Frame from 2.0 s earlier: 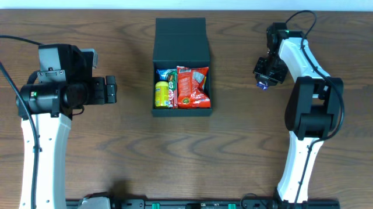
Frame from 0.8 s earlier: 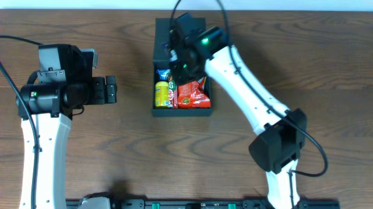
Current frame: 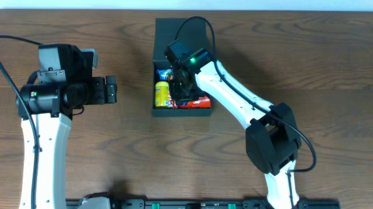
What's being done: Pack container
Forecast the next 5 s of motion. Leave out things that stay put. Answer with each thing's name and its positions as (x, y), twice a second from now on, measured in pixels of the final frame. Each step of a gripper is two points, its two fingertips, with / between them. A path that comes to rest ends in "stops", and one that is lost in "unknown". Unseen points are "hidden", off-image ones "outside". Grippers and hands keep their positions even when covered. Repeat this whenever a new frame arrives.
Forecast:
dark green box with hinged lid: (181, 67) (181, 67) (181, 67) (181, 67) (181, 67) (181, 67) (181, 67) (182, 67) (182, 66) (183, 57) (183, 55)
left gripper: (116, 88)/(116, 91) (116, 88)/(116, 91) (114, 77)/(114, 81) (111, 67)/(111, 71) (122, 45)/(123, 48) (137, 39)/(138, 42) (144, 43)/(145, 45) (154, 49)/(154, 51) (155, 43)/(155, 45) (157, 30)/(157, 32) (156, 25)/(156, 28)
right gripper: (174, 91)/(184, 90) (170, 92)/(189, 90) (198, 68)/(207, 69) (226, 44)/(226, 48) (237, 41)/(237, 44) (225, 46)/(226, 48) (214, 48)/(214, 49) (210, 51)/(210, 53) (209, 45)/(209, 47) (210, 38)/(210, 40) (212, 25)/(212, 28)

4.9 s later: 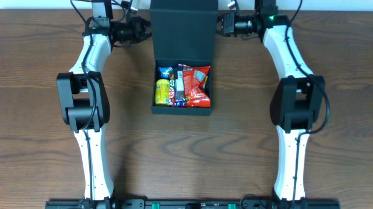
dark green box with hinged lid: (183, 55) (183, 55) (182, 81) (182, 90) stops
left gripper: (156, 29)/(156, 31) (155, 11)/(155, 13) (158, 15)/(158, 17) (156, 29)/(155, 31) (151, 50)/(150, 52) (140, 96)/(129, 119) (141, 142)/(122, 177) (147, 157)/(126, 190) (147, 157)/(126, 190) (129, 141)/(123, 171) (114, 131)/(121, 157)
right gripper: (212, 24)/(212, 27) (213, 30)/(213, 32) (212, 36)/(212, 39) (217, 43)/(217, 46) (225, 51)/(226, 54) (224, 84)/(239, 96) (225, 146)/(249, 165) (228, 175)/(250, 196) stops

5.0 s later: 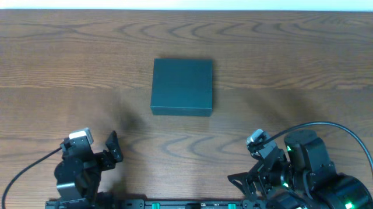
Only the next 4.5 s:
right gripper: (228, 176)/(249, 197) (228, 176)/(249, 197) (228, 176)/(249, 197) (228, 176)/(249, 197) (223, 161)/(246, 151) (220, 159)/(241, 131) (222, 163)/(241, 137) stops

